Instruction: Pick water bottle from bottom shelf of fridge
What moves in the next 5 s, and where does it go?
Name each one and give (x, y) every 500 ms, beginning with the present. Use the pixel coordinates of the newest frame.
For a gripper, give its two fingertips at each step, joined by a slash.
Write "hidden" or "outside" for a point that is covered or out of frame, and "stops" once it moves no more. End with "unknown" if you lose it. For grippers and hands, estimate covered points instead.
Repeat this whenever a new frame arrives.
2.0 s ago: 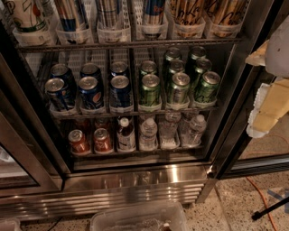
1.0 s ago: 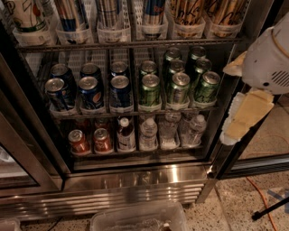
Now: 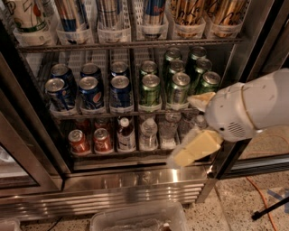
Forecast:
robot gripper with yellow fingers: (170, 166)/(188, 99) (151, 170)/(177, 111) (132, 175)/(166, 123) (118, 179)/(159, 132) (117, 180)/(158, 136) (120, 179)/(161, 136) (126, 175)/(172, 135) (128, 171)/(176, 133) (129, 170)/(178, 137) (130, 170)/(179, 142) (132, 171)/(180, 144)

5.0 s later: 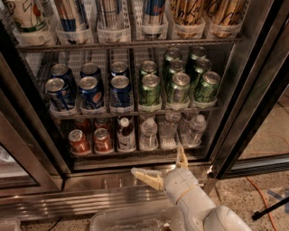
robot gripper with yellow fingers: (132, 171)/(180, 144) (136, 170)/(184, 147) (138, 170)/(183, 149) (139, 170)/(182, 149) (140, 170)/(181, 148) (145, 163)/(174, 149) (148, 161)/(170, 151) (145, 162)/(172, 149) (143, 159)/(168, 146) (139, 152)/(165, 141) (136, 146)/(161, 136)

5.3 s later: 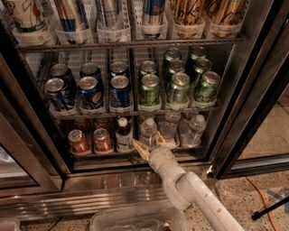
clear water bottle: (148, 134) (147, 134) (147, 134) (147, 134) (147, 134) (146, 134) (146, 135) (145, 137) (145, 138) (144, 140) (142, 143)
robot gripper with yellow fingers: (133, 141)/(158, 132) (135, 138)/(156, 132) (136, 137)/(156, 132) (137, 137)/(156, 132) (137, 137)/(155, 131) (137, 136)/(155, 131) (136, 137)/(154, 131) (135, 138)/(154, 130) (135, 138)/(154, 130) (134, 142)/(154, 134) (131, 151)/(152, 140)

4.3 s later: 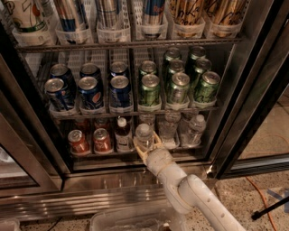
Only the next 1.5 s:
clear water bottle: (144, 139) (143, 142) (140, 144) (138, 149)
clear water bottle: (147, 126) (147, 128) (148, 131) (149, 133)
robot gripper with yellow fingers: (135, 139)/(154, 132) (132, 148)/(153, 138) (130, 154)/(149, 142) (129, 162)/(147, 145)

